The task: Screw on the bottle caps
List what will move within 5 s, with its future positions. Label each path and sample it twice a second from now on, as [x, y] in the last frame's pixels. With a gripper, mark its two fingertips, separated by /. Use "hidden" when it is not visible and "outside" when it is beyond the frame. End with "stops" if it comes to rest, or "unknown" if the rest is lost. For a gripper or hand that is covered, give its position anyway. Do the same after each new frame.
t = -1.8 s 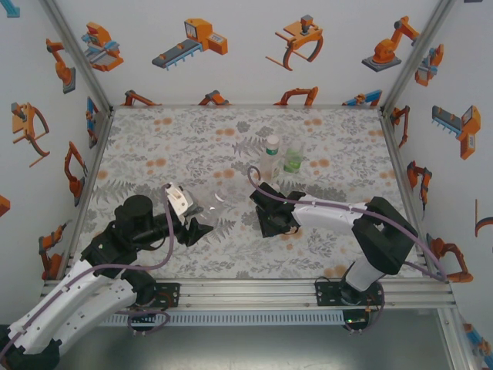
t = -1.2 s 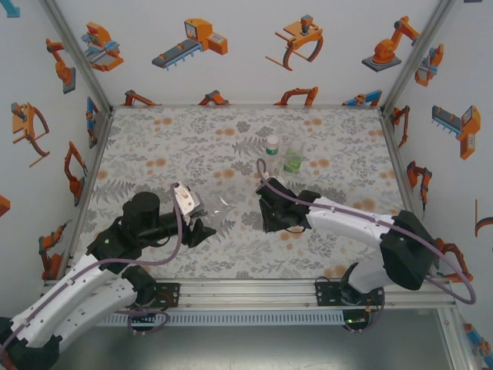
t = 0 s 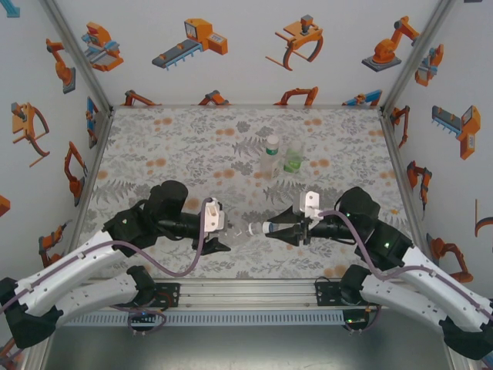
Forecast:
clear plastic bottle: [231, 234] [232, 236] [232, 239] [233, 238] [234, 236] [236, 232] [240, 225] [245, 225] [247, 229] [245, 232] [244, 233]
blue and white bottle cap: [268, 227] [263, 230] [262, 234] [261, 235] [261, 232] [261, 229] [262, 222] [268, 220] [272, 226] stops
robot's left gripper: [237, 226]/[236, 245] [239, 227]/[237, 246] [238, 230]/[236, 249] [241, 237]/[237, 256] [243, 236]/[239, 255] [242, 225]/[241, 244] [245, 220]/[245, 238] [250, 218]/[250, 237] [252, 222]/[251, 242] [251, 226]/[249, 246] [251, 226]/[248, 245]
robot's right gripper: [266, 229]/[267, 217] [261, 232]/[261, 220] [259, 236]/[259, 223] [261, 243]/[259, 230] [262, 243]/[261, 231] [262, 216]/[265, 209] [270, 205]/[274, 210] [273, 196]/[282, 203] [282, 194]/[292, 185] [274, 232]/[274, 209] [269, 237]/[268, 221]

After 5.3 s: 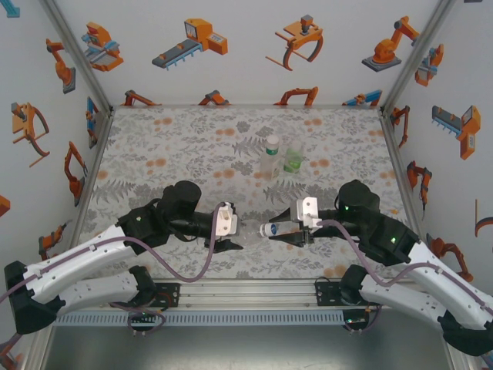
clear plastic bottle: [244, 233] [243, 233] [242, 223] [242, 225] [242, 230] [243, 235] [244, 238] [244, 235] [244, 224] [247, 228] [250, 231]
blue and white bottle cap: [271, 230] [270, 230] [264, 220] [264, 222] [266, 228] [269, 232] [271, 235] [269, 231] [265, 221] [270, 225] [274, 229]
robot's left gripper: [251, 226]/[248, 245] [250, 226]/[248, 245] [246, 216]/[247, 235] [246, 214]/[247, 233] [248, 220]/[247, 239] [249, 231]/[247, 250] [251, 231]/[248, 250] [250, 229]/[248, 248] [247, 217]/[249, 236] [246, 216]/[248, 234] [255, 226]/[253, 245]
robot's right gripper: [268, 235]/[268, 219] [268, 232]/[268, 220] [267, 203]/[272, 202] [271, 199]/[276, 203] [278, 196]/[289, 186] [274, 239]/[272, 215] [268, 242]/[266, 225] [266, 230]/[267, 219] [270, 200]/[275, 202] [273, 198]/[277, 203] [277, 190]/[286, 185]

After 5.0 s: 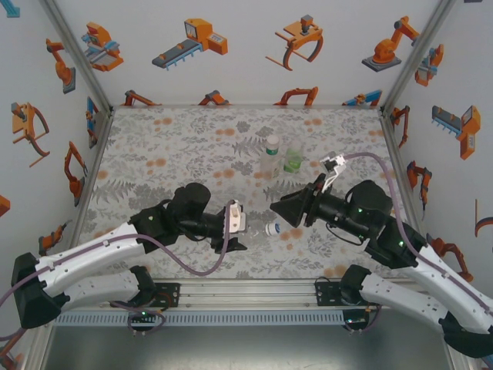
clear plastic bottle: [250, 231] [250, 237] [248, 239] [247, 226] [246, 216] [248, 224] [249, 233] [249, 236] [249, 230] [249, 218] [248, 216]
blue and white bottle cap: [274, 229] [276, 234] [274, 237] [268, 222] [267, 211] [270, 220] [273, 230] [273, 234] [271, 227] [270, 214] [269, 211]
robot's left gripper: [255, 226]/[253, 245] [256, 231]/[253, 250] [255, 232]/[251, 251] [252, 223]/[251, 242] [249, 210]/[252, 228] [253, 217]/[254, 235] [255, 228]/[252, 247] [255, 230]/[252, 249] [254, 228]/[251, 247] [252, 211]/[254, 230] [253, 210]/[255, 228]
robot's right gripper: [277, 190]/[286, 185] [275, 234]/[276, 215] [272, 238]/[273, 225] [268, 214]/[272, 206] [276, 192]/[280, 197] [283, 186]/[292, 182] [274, 238]/[274, 216] [271, 240]/[271, 223] [269, 230]/[270, 218] [277, 194]/[282, 196] [281, 185]/[291, 188]

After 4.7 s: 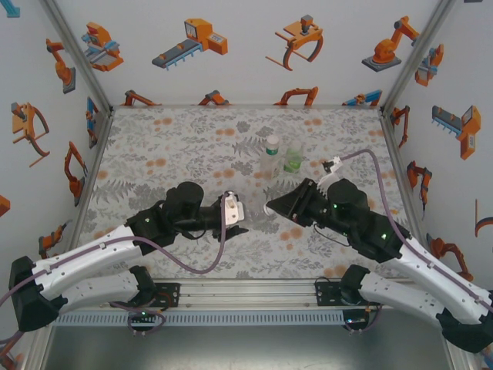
clear plastic bottle: [250, 214] [246, 218] [242, 236] [241, 237] [242, 230] [243, 223] [244, 218] [247, 222] [248, 228] [246, 234] [245, 236]
blue and white bottle cap: [270, 208] [269, 213] [266, 232] [265, 234] [264, 226] [263, 218] [263, 212] [267, 218] [269, 224] [268, 230] [267, 233]
robot's left gripper: [252, 208]/[255, 227] [249, 212]/[251, 231] [247, 229]/[244, 249] [246, 230]/[244, 250] [246, 229]/[245, 249] [249, 215]/[250, 234] [247, 211]/[250, 229] [252, 215]/[253, 233] [252, 225]/[250, 244] [251, 227]/[249, 247] [251, 229]/[249, 248]
robot's right gripper: [279, 190]/[283, 194] [282, 188]/[292, 181] [268, 234]/[267, 210] [265, 238]/[264, 220] [264, 233]/[264, 221] [266, 201]/[272, 199] [270, 194]/[276, 199] [271, 193]/[283, 187] [269, 235]/[270, 213] [268, 239]/[267, 219] [266, 236]/[265, 223]

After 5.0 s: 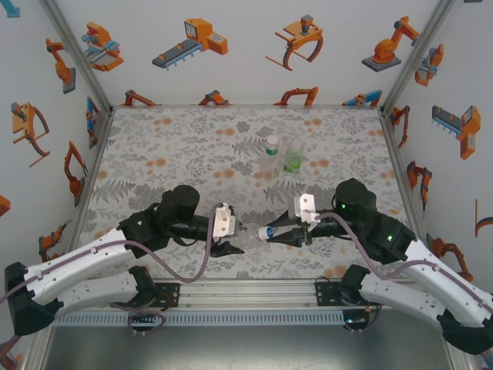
clear plastic bottle: [245, 236] [243, 227] [243, 219] [246, 224] [248, 236] [250, 241] [250, 241] [249, 238] [248, 234] [252, 223] [257, 211]
blue and white bottle cap: [267, 233] [262, 222] [263, 214] [267, 220] [272, 233] [275, 238] [275, 238] [272, 235] [267, 231] hidden hidden
robot's left gripper: [251, 229]/[249, 249] [248, 221]/[248, 240] [247, 213]/[249, 231] [250, 218]/[251, 236] [255, 231]/[252, 250] [257, 236]/[253, 253] [257, 235]/[253, 253] [258, 235]/[254, 253] [255, 231]/[253, 248] [253, 221]/[253, 241] [241, 203]/[248, 236]
robot's right gripper: [266, 236]/[265, 223] [260, 212]/[264, 205] [270, 196]/[275, 198] [267, 194]/[274, 192] [273, 232]/[275, 215] [271, 241]/[271, 229] [273, 244]/[273, 227] [270, 239]/[271, 226] [266, 220]/[270, 214] [272, 202]/[277, 203] [273, 189]/[282, 189]

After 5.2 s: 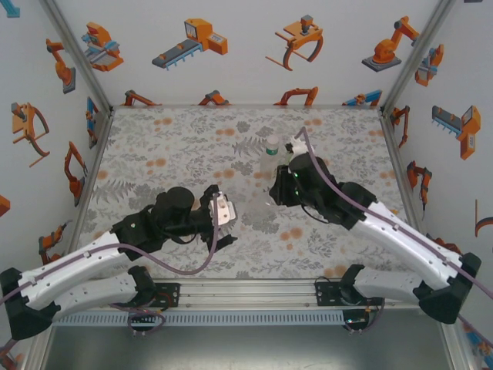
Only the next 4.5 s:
clear plastic bottle: [260, 207] [267, 192] [267, 190] stops
robot's left gripper: [236, 201]/[244, 234] [225, 202]/[235, 235] [221, 203]/[232, 236] [217, 204]/[229, 236] [216, 203]/[228, 235] [215, 203]/[227, 235] [211, 201]/[225, 231] [178, 182]/[204, 198] [153, 180]/[180, 185] [142, 177]/[168, 177]
robot's right gripper: [273, 178]/[282, 177] [263, 160]/[272, 157] [260, 162]/[269, 159] [258, 157]/[267, 154] [259, 158]/[267, 155] [259, 161]/[270, 157] [262, 157]/[276, 151] [312, 144]/[343, 139] [341, 176]/[368, 178] [339, 171]/[364, 175]

